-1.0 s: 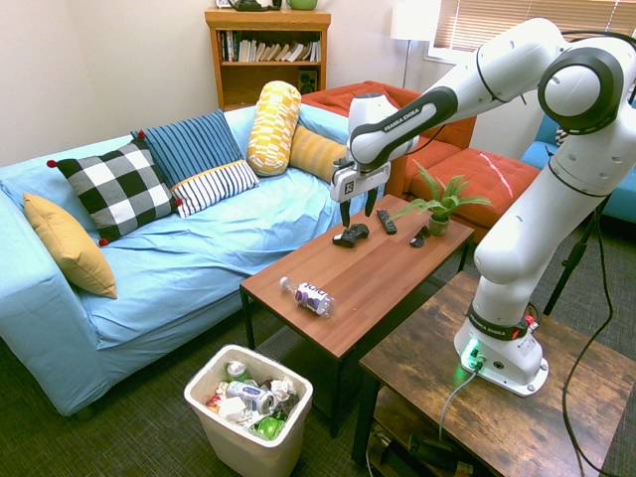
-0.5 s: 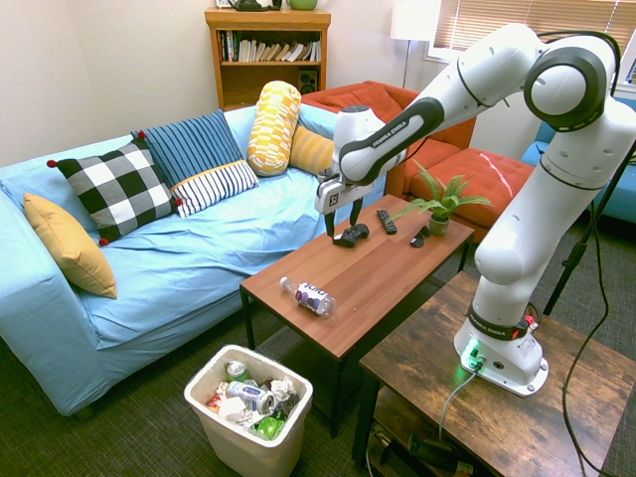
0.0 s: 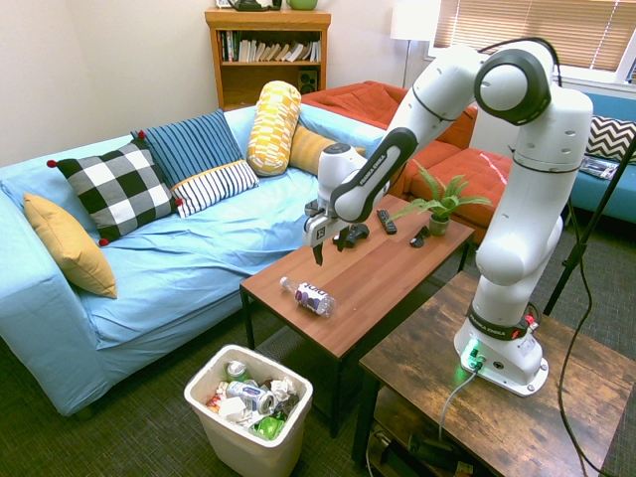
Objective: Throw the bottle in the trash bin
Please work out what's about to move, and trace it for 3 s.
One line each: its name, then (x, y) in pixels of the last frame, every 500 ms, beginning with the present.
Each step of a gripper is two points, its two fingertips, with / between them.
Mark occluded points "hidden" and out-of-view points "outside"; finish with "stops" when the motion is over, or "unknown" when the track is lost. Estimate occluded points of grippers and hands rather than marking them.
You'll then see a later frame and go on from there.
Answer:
clear plastic bottle with purple and white label: (309, 297) (309, 297) (309, 297) (310, 297) (304, 297) (275, 298) (255, 334)
robot gripper: (320, 265)/(340, 251) (307, 295)/(326, 280) (304, 307)/(323, 293) (306, 308)/(323, 295) (302, 306)/(314, 293) (270, 308)/(282, 294) (251, 346)/(262, 331)

